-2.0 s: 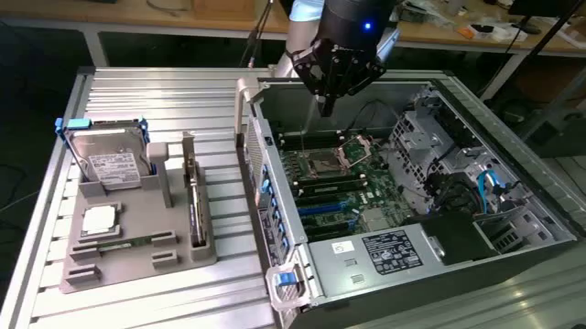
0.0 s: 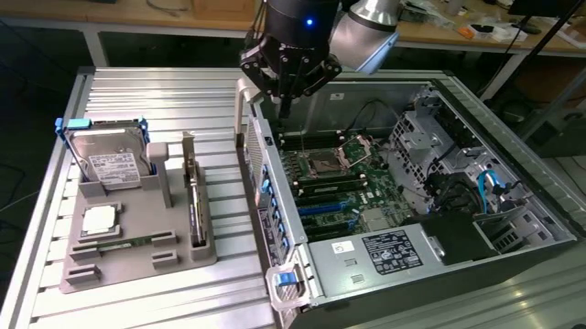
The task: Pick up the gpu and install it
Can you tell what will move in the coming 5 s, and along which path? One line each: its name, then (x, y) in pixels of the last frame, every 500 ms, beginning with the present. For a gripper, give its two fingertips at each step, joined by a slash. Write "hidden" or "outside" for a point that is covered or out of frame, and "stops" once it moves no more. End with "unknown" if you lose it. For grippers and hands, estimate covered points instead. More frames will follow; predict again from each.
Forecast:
gripper: (284, 111)/(283, 111) (269, 112)/(268, 112) (257, 112)/(256, 112) (242, 113)/(242, 113) (229, 114)/(229, 114) (218, 114)/(218, 115) (213, 115)/(212, 115) (208, 115)/(208, 115) (202, 115)/(202, 115) (191, 116)/(191, 116) (181, 118)/(180, 118)

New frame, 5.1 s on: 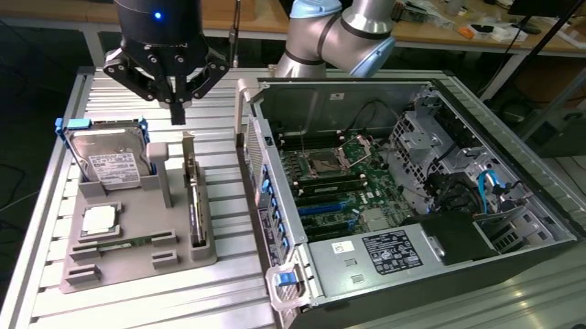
gripper: (180, 118)/(179, 118) (177, 122)/(176, 122) (176, 124)/(175, 124) (176, 124)/(175, 124) (176, 124)/(175, 124) (178, 124)/(172, 125) (186, 125)/(164, 127) (189, 130)/(163, 132) (190, 136)/(164, 138) (190, 143)/(165, 145) (191, 153)/(166, 156)

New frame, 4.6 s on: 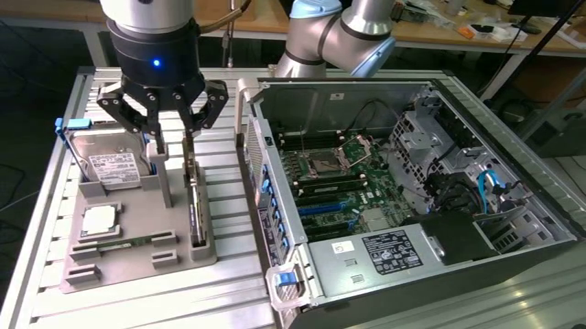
gripper: (190, 145)/(165, 147) (192, 155)/(166, 158) (199, 160)/(173, 163) (203, 163)/(178, 166) (204, 167)/(179, 170) (204, 172)/(180, 175) (205, 176)/(181, 179) (206, 180)/(182, 183) (206, 183)/(183, 186) (206, 187)/(184, 190) (207, 191)/(185, 194)

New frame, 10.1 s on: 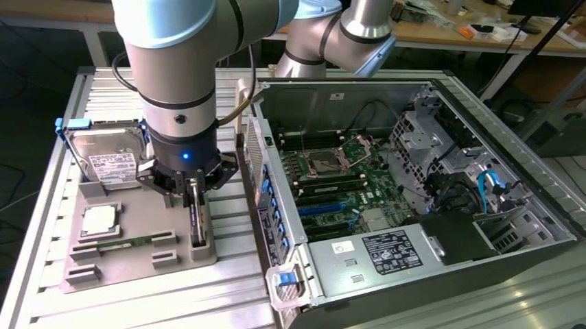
slim graphics card: (194, 200) (194, 198) (194, 195) (194, 192) (193, 187) (192, 183) (192, 178) (191, 172) (190, 165) (188, 156) (187, 146)
gripper: (202, 198)/(191, 199) (202, 195)/(190, 196) (201, 192)/(190, 193) (201, 187)/(189, 189) (200, 182)/(188, 184) (200, 177)/(187, 178) (199, 170)/(186, 172) (198, 163)/(185, 165) (197, 156)/(184, 157) (196, 146)/(182, 148) (195, 137)/(181, 138)

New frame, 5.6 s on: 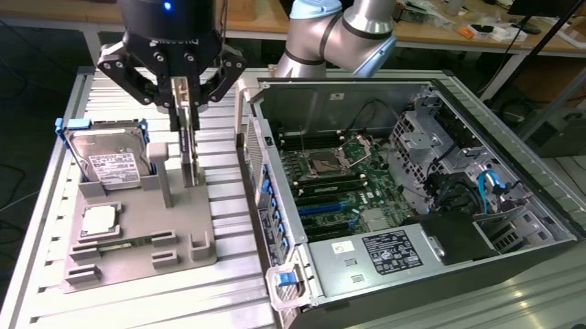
slim graphics card: (186, 133) (185, 127) (184, 121) (189, 117) (201, 115) (215, 113) (233, 114) (253, 114) (271, 116) (289, 118) (306, 120)
gripper: (194, 124)/(179, 125) (193, 116)/(177, 117) (192, 106)/(176, 107) (194, 102)/(177, 103) (205, 102)/(189, 103) (223, 102)/(207, 103) (239, 102)/(224, 103) (262, 102)/(248, 103) (281, 102)/(267, 103) (299, 103)/(286, 104) (317, 106)/(304, 106)

